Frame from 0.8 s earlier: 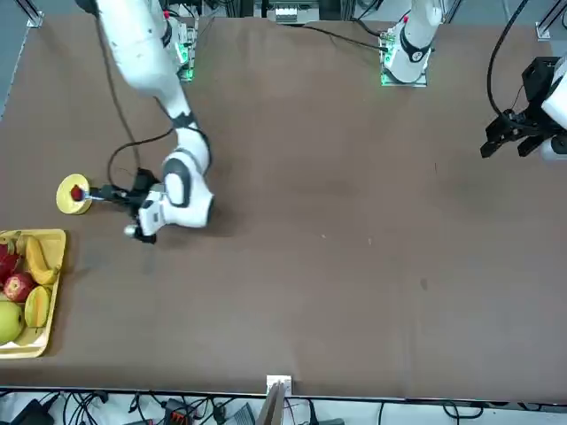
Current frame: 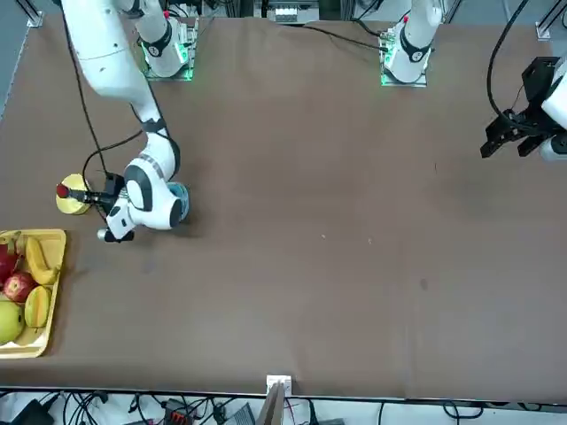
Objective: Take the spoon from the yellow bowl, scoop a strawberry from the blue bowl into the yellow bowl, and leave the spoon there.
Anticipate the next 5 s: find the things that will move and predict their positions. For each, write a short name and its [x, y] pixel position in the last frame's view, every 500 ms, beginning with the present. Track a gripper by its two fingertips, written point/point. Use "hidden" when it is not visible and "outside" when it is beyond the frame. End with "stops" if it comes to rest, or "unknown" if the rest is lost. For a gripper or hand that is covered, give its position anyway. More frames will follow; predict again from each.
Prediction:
red strawberry: [62, 190] [66, 192] [67, 195] [67, 198] hidden hidden [85, 192] stops
left gripper: [71, 195]/[71, 191] [73, 199]/[74, 195] [75, 201]/[77, 196] [76, 202]/[80, 197] [77, 202]/[80, 197] [76, 202]/[80, 197] [73, 201]/[76, 197] [73, 202]/[76, 198] [76, 204]/[79, 199] [78, 207]/[82, 201] [74, 207]/[79, 200]

